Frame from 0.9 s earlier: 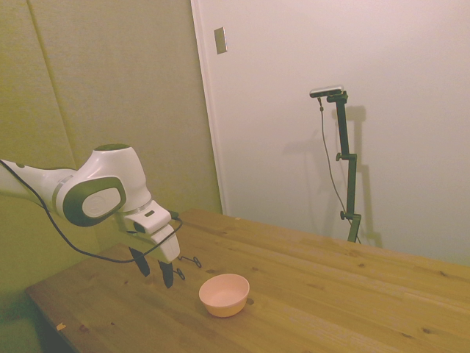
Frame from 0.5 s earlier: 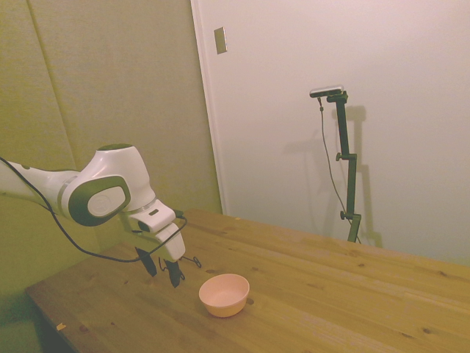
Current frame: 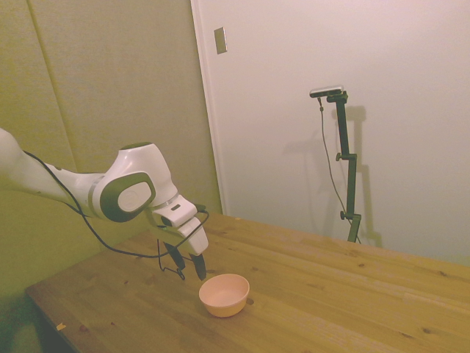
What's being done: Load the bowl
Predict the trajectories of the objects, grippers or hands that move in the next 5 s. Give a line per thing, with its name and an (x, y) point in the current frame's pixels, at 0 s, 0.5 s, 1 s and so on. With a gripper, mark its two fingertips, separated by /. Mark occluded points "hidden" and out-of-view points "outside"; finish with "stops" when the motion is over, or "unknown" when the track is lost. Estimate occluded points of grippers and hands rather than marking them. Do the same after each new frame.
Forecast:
pink bowl: (224, 296) (224, 296) (224, 296) (224, 296) (225, 293) (206, 255) (193, 244) (183, 241) (175, 239) (175, 244) (175, 248)
gripper: (204, 275)/(186, 266) (216, 290)/(200, 280) (219, 293)/(205, 283) (216, 291)/(208, 285) (214, 285)/(212, 284) (194, 251)/(194, 251) (179, 225)/(179, 225) (168, 223)/(168, 223) (164, 222)/(164, 222) (165, 227)/(165, 227) (165, 231)/(165, 231)

